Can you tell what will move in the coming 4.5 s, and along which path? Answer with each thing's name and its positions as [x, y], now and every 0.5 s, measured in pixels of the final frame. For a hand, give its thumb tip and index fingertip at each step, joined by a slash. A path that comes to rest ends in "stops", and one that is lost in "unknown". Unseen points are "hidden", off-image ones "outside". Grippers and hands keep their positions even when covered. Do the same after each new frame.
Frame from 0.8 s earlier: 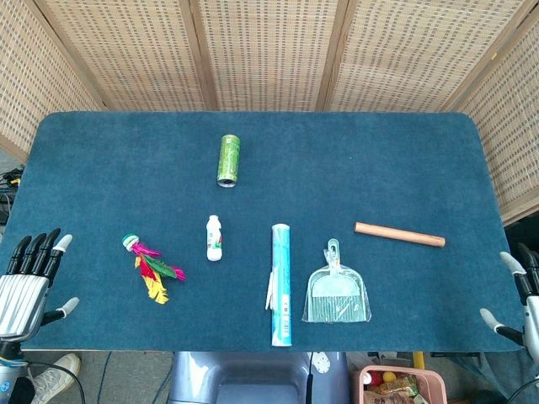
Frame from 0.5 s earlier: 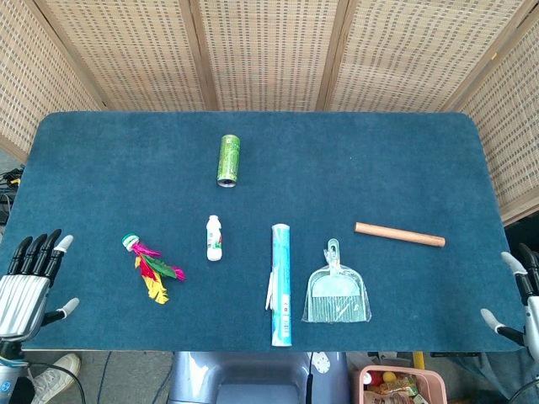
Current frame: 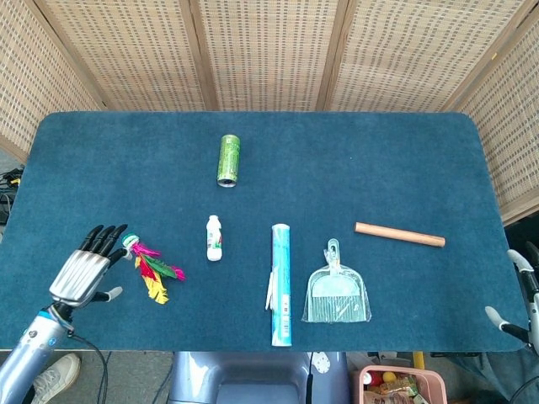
colorful feather shuttlecock: [151, 267] [151, 267] [151, 267] [151, 266] [151, 264] [148, 259] [152, 255] [157, 260] [153, 263] [151, 256]
left robot hand: [120, 290]/[131, 246] [157, 278]/[169, 255] [164, 278]/[172, 262] [168, 277]/[172, 268] [166, 274]/[167, 268] [158, 262]/[157, 258] [150, 249]/[146, 245] [149, 253]/[145, 250] [143, 263]/[140, 212] [117, 262]/[104, 191]

